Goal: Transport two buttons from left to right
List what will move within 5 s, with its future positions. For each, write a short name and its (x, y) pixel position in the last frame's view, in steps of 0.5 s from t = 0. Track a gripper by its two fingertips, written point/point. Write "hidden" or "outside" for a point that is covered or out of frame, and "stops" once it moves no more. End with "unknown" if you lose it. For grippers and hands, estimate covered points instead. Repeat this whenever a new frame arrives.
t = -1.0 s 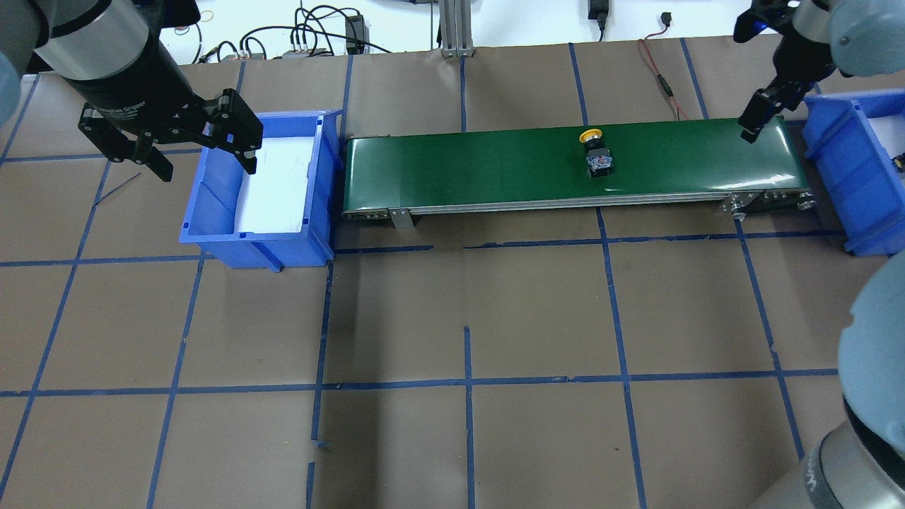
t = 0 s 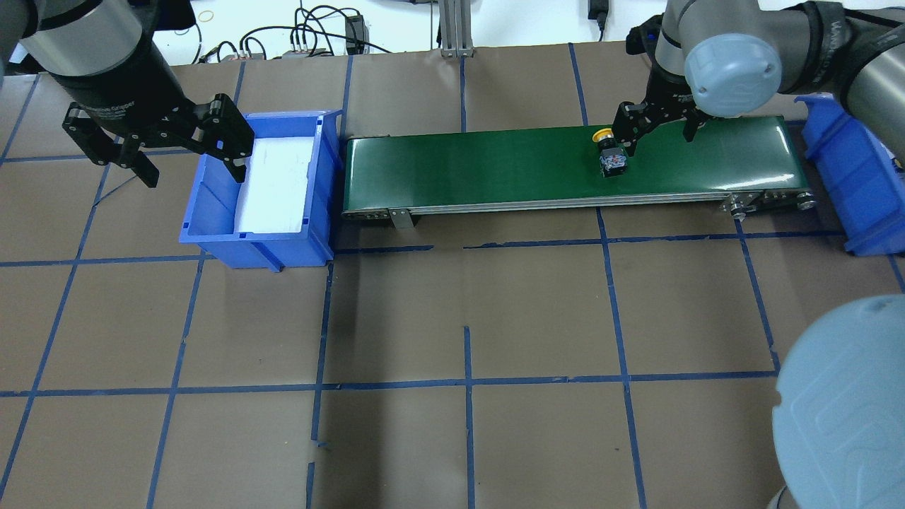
black push button with yellow cap: (609, 151) (617, 151) (623, 150) (630, 150) (637, 150) (647, 149) (741, 133) (836, 116) hidden hidden hidden
robot's right gripper: (633, 152)/(687, 138) (617, 156)/(668, 142) (606, 149)/(651, 137) (613, 159)/(660, 145) (626, 160)/(673, 149) (631, 161)/(672, 152) (664, 150)/(687, 146) (809, 122)/(836, 119) outside outside outside

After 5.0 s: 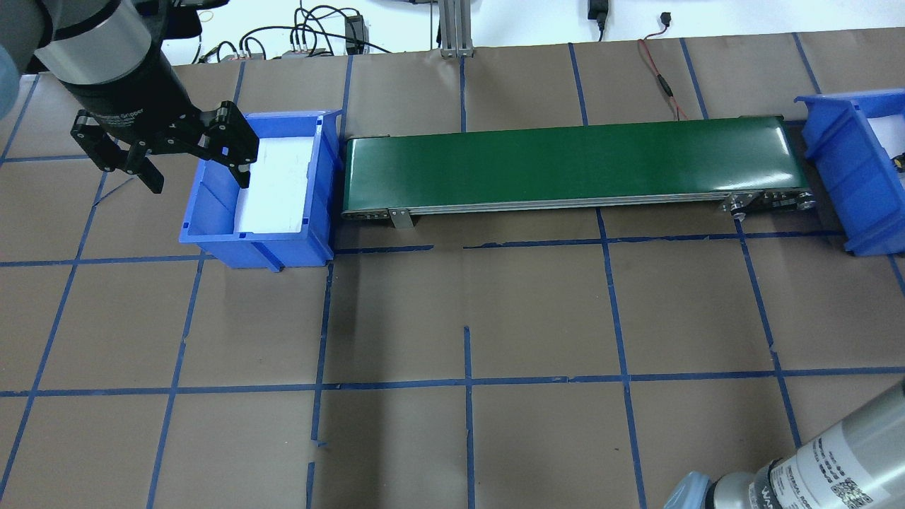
robot's right gripper: outside outside outside outside outside outside outside outside (832, 135)/(888, 115) (710, 139)/(777, 128) (596, 152)/(669, 149)

